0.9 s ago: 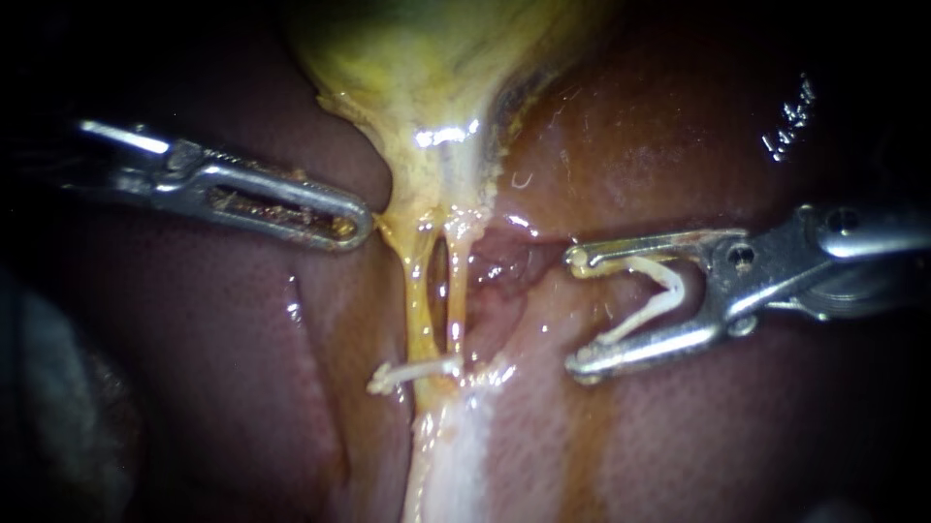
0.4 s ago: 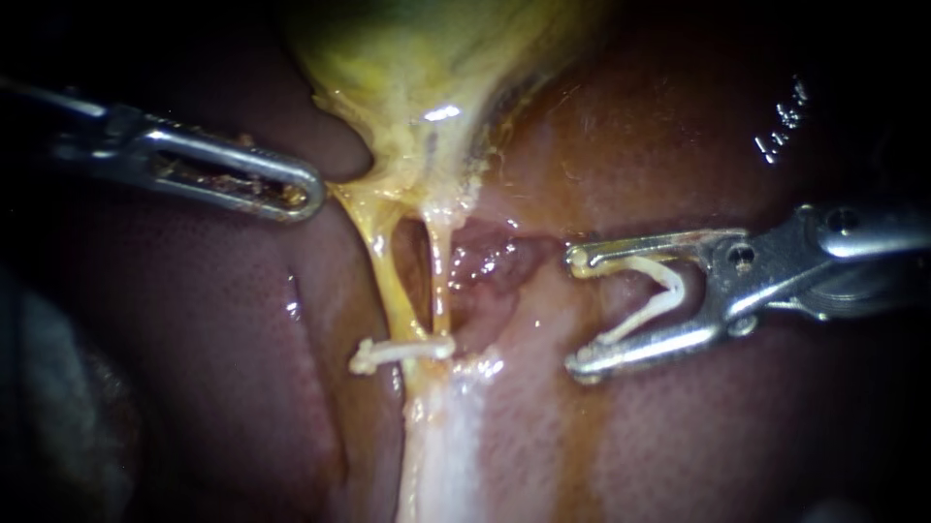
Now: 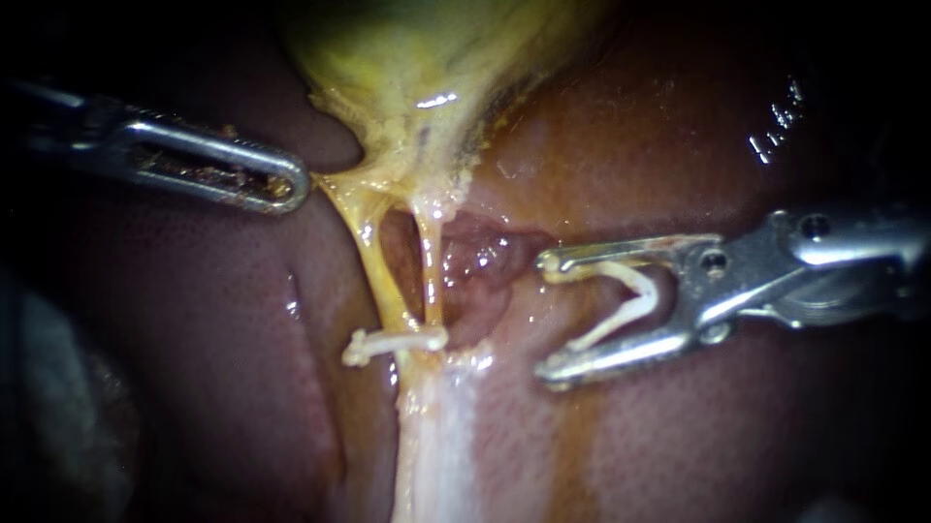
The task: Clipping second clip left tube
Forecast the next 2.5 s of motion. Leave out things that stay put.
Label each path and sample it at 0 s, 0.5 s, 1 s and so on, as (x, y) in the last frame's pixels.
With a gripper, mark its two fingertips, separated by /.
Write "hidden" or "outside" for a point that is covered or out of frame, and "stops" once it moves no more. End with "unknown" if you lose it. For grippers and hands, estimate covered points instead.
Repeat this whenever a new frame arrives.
white surgical clip: (614, 305) (465, 323) (457, 323) (413, 339) (386, 352) (383, 360)
white surgical clip: (394, 343) (394, 343) (397, 343) (391, 348) (386, 354) (383, 362)
right gripper: (540, 264)/(537, 373) (403, 289)/(386, 385) (409, 291)/(391, 373) (357, 306)/(341, 393) (323, 325)/(310, 403) (317, 351)/(307, 398)

